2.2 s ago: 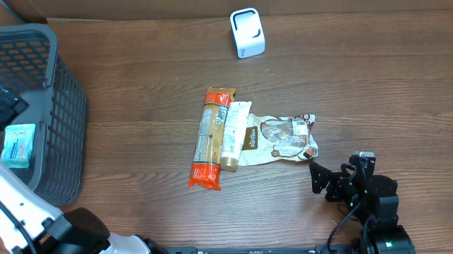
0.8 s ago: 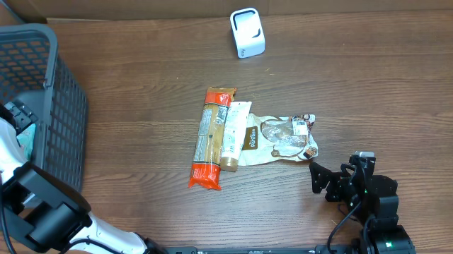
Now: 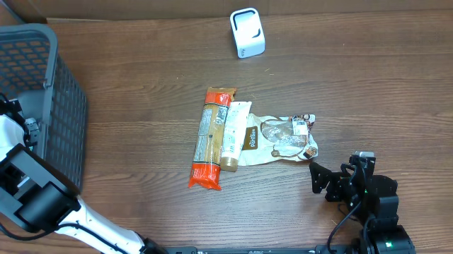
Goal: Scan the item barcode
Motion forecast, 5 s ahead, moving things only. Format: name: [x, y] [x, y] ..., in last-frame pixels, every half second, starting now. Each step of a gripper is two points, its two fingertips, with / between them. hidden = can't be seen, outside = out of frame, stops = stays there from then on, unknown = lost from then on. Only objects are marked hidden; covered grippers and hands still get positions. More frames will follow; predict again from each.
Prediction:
teal wipes packet: [19, 144] [19, 144] hidden hidden [30, 136] [45, 129] [48, 128] [48, 128] [41, 123] [3, 80] [87, 87]
robot's left gripper: [5, 148]/[39, 138] [7, 148]/[37, 139] [20, 147]/[36, 141] [27, 141]/[27, 141] [24, 115]/[24, 115] outside/[3, 86] [15, 130]/[46, 112] [38, 139]/[59, 127] [48, 132]/[49, 131] outside [77, 58]/[77, 58]

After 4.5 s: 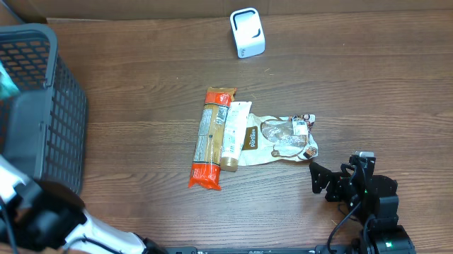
teal wipes packet: [3, 80] [87, 87] [155, 95] [162, 111] [170, 126] [176, 138] stops
robot's left gripper: outside [77, 58]/[77, 58] [168, 110]/[169, 110] [163, 131]/[192, 127] [148, 97]/[181, 93] [116, 61]/[161, 65] stops
robot's right gripper: [312, 165]/[341, 165] [312, 165]/[341, 165] [312, 165]/[341, 165] [312, 165]/[341, 165] [312, 164]/[341, 165] [322, 160]/[354, 164] [318, 152]/[349, 152] [305, 150]/[331, 141] [288, 161]/[302, 152] [282, 157]/[298, 171] [273, 136]/[290, 157]

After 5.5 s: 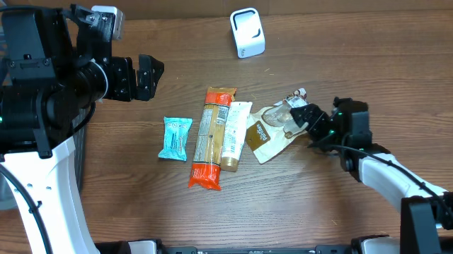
beige and brown snack pouch: [279, 126] [280, 125] [280, 125] [279, 124] [279, 122] [277, 119] [284, 129] [310, 100] [291, 93] [270, 93] [271, 48]
robot's right gripper: [293, 111]/[309, 127] [298, 110]/[312, 127] [277, 110]/[289, 127] [274, 109]/[284, 122] [276, 117]/[278, 120] [276, 115]/[276, 115] [284, 130]/[284, 130] [314, 89]/[314, 89] [281, 95]/[281, 95] [262, 100]/[262, 100] [268, 38]/[268, 38]

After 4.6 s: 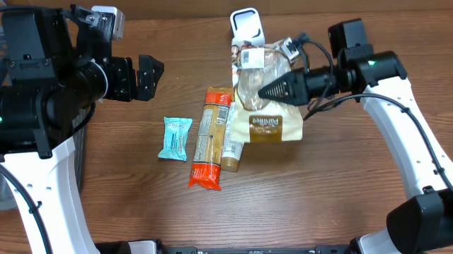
beige and brown snack pouch: [266, 92] [273, 37] hidden [275, 25] [280, 35] hidden [368, 74] [373, 110] [375, 129] [377, 124] [377, 124]
robot's right gripper: [260, 95]/[260, 95] [269, 27]/[269, 27] [269, 14]/[269, 14] [275, 25]/[275, 25] [275, 32]/[275, 32] [289, 11]/[289, 11] [366, 61]/[367, 61] [373, 104]/[373, 104] [368, 113]/[381, 142] [357, 81]/[380, 104] [260, 110]/[273, 113]

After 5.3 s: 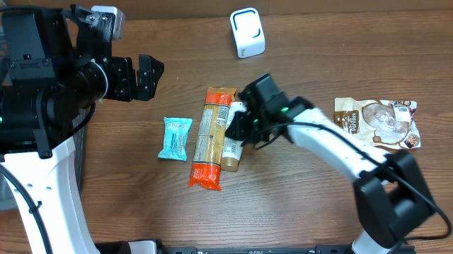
white tube with gold cap: [235, 135] [237, 134] [239, 133] [248, 126] [260, 118] [265, 113] [267, 110] [272, 106] [277, 93] [264, 40] [260, 24]
robot's right gripper: [226, 136]/[231, 137] [220, 153]/[225, 154] [226, 161]/[232, 162] [272, 132]/[287, 139] [262, 110]/[283, 123] [261, 118]/[264, 120] [264, 124]/[264, 124] [272, 113]/[273, 113] [275, 112]/[275, 112] [268, 35]/[269, 35] [271, 18]/[271, 18]

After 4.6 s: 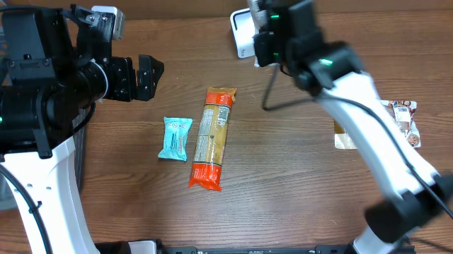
white tube with gold cap: [260, 28] [260, 23] [260, 18] [265, 24] [266, 25] [270, 42] [340, 69] [370, 94] [373, 117] [375, 135] [375, 135]
robot's right gripper: [266, 32]/[266, 32] [272, 14]/[272, 14] [267, 23]/[267, 23] [277, 29]/[277, 29] [266, 32]/[266, 32] [269, 38]/[269, 38] [340, 70]/[340, 70] [378, 123]/[380, 125] [373, 122]/[382, 134] [314, 86]/[333, 98] [230, 122]/[250, 129]

